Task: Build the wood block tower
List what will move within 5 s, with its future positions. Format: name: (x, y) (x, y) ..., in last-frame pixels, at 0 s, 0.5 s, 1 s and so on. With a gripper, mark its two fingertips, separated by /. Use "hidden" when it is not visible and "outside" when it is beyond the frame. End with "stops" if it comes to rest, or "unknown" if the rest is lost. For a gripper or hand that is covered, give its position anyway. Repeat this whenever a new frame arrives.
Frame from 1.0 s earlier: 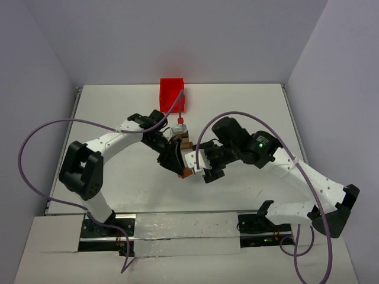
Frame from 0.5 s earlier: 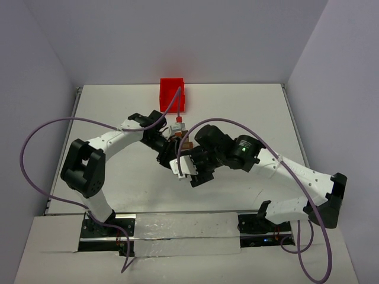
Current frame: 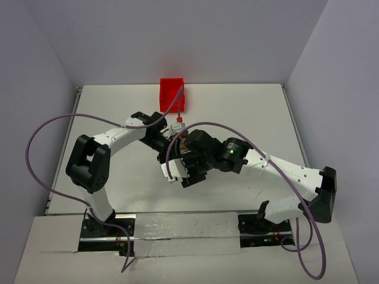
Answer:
reddish-brown triangular wood block: hidden hidden hidden hidden hidden hidden (186, 159) (189, 141) (188, 131) (185, 129) (185, 130)
robot's left gripper: (185, 170)/(183, 172) (185, 170)/(183, 172) (184, 170)/(181, 172) (184, 170)/(181, 172) (183, 170)/(181, 172) (183, 169)/(181, 171) (176, 156)/(171, 162) (156, 141)/(154, 155) (145, 146)/(148, 165) (152, 143)/(154, 160) (159, 141)/(161, 159)
robot's right gripper: (187, 179)/(181, 165) (185, 176)/(181, 164) (185, 178)/(181, 166) (186, 178)/(182, 166) (185, 177)/(181, 167) (184, 175)/(181, 167) (189, 165)/(187, 157) (197, 134)/(196, 127) (191, 135)/(189, 129) (189, 132)/(187, 126) (188, 133)/(186, 127)

